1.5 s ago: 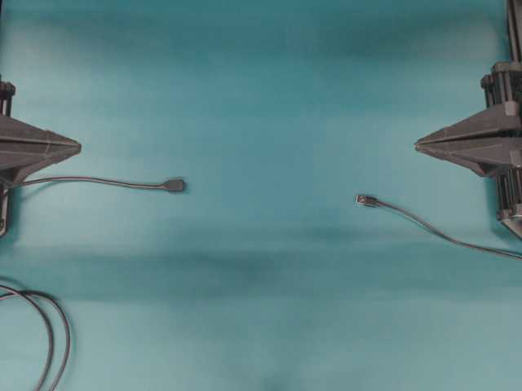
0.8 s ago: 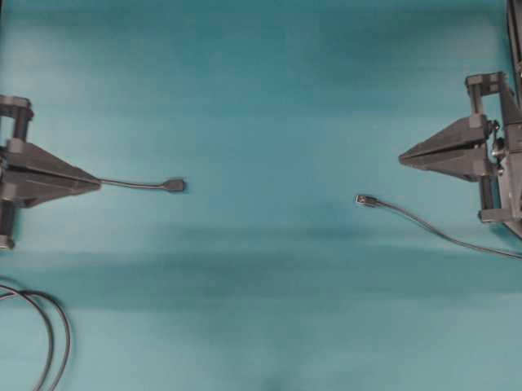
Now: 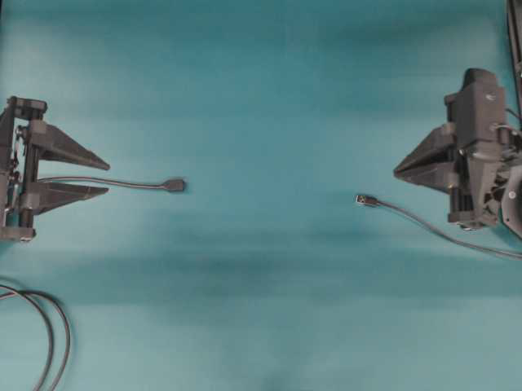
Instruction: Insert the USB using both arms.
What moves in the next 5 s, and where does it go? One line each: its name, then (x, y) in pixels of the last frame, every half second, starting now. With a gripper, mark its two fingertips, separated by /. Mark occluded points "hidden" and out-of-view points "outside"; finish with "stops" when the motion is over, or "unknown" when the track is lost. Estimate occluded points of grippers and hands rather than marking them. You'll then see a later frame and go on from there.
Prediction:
robot's left gripper: (108, 160)/(105, 203) (115, 167)/(112, 210) (121, 162)/(120, 209) (137, 160)/(138, 207) (142, 160)/(143, 207) (147, 161)/(147, 207) (150, 157)/(151, 204) (160, 159)/(161, 205) (165, 161)/(166, 206) (169, 163)/(170, 207) (177, 175)/(177, 200)
robot's right gripper: (396, 181)/(395, 163) (393, 198)/(394, 159) (386, 207)/(390, 173) (376, 210)/(380, 176) (368, 213)/(372, 180) (368, 210)/(371, 185) (364, 208)/(367, 191) (364, 211)/(367, 194) stops

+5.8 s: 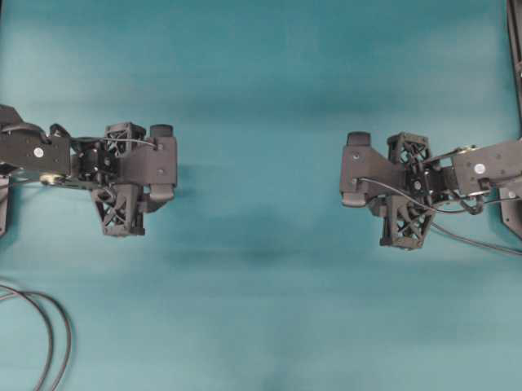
black female USB cable connector: hidden hidden (165, 180) (190, 179) (209, 181) (225, 177) (247, 169) (262, 165) (265, 167) (268, 168) (269, 166)
black male USB plug with metal tip: hidden hidden (373, 123) (383, 103) (360, 117) (337, 131) (325, 139) (314, 146) (301, 150) (294, 153) (294, 153)
robot's left gripper: (165, 188)/(165, 196) (179, 189)/(180, 197) (161, 170)/(162, 177) (188, 187)/(188, 189) (211, 180)/(210, 180) (239, 170)/(239, 169) (260, 159)/(260, 158) (270, 169)/(270, 167) (273, 167)/(274, 166) (275, 163)/(275, 162) (275, 162)/(275, 160)
robot's right gripper: (367, 210)/(368, 197) (365, 182)/(365, 167) (375, 133)/(375, 116) (394, 112)/(394, 96) (358, 136)/(356, 125) (344, 147)/(342, 137) (334, 151)/(331, 142) (316, 161)/(313, 152) (302, 166)/(299, 158) stops

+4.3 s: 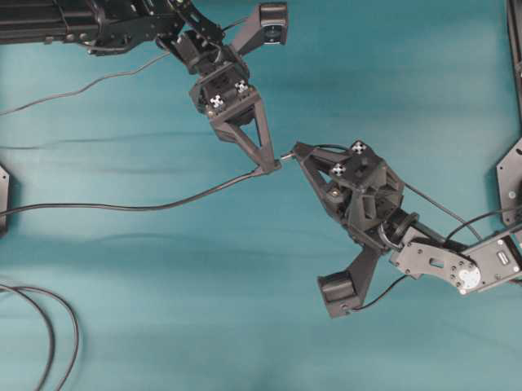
black female USB cable connector: (268, 169) (269, 166) (270, 164) (273, 163) (276, 163) (279, 162) (282, 163) (284, 164) (288, 158) (269, 162) (266, 189)
black male USB plug with metal tip: (294, 153) (294, 153) (294, 153) (295, 154) (297, 155) (299, 156) (301, 156) (303, 156) (307, 150) (288, 154) (283, 185)
robot's left gripper: (274, 166)/(275, 164) (275, 161)/(276, 159) (276, 161)/(276, 160) (285, 159)/(285, 157) (286, 156)/(286, 154) (294, 157)/(295, 155) (297, 157)/(298, 155) (299, 156)/(300, 154) (302, 150)/(303, 148) (275, 159)/(276, 159) (273, 179)/(274, 185)
robot's right gripper: (299, 168)/(296, 160) (299, 168)/(296, 160) (299, 167)/(296, 159) (298, 167)/(295, 159) (299, 176)/(296, 168) (298, 179)/(295, 172) (298, 179)/(295, 172) (302, 179)/(299, 171) (310, 182)/(308, 153) (327, 206)/(343, 160) (380, 157)/(415, 103)

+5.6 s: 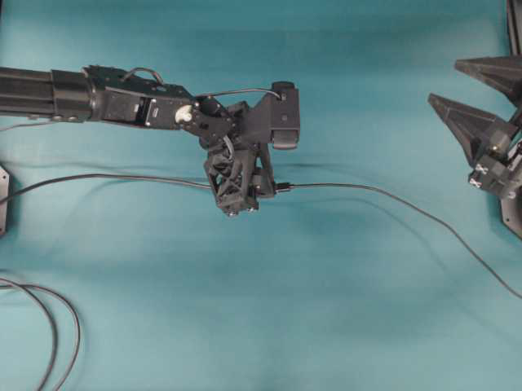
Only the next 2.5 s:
robot's left gripper: (275, 181)/(275, 188) (273, 182)/(273, 189) (274, 167)/(274, 206) (240, 144)/(239, 192) (170, 95)/(176, 151) (83, 114)/(84, 172)
robot's right gripper: (430, 112)/(464, 67) (428, 115)/(460, 69) (426, 120)/(457, 74) (413, 121)/(438, 70) (422, 125)/(445, 70) (420, 144)/(437, 85)

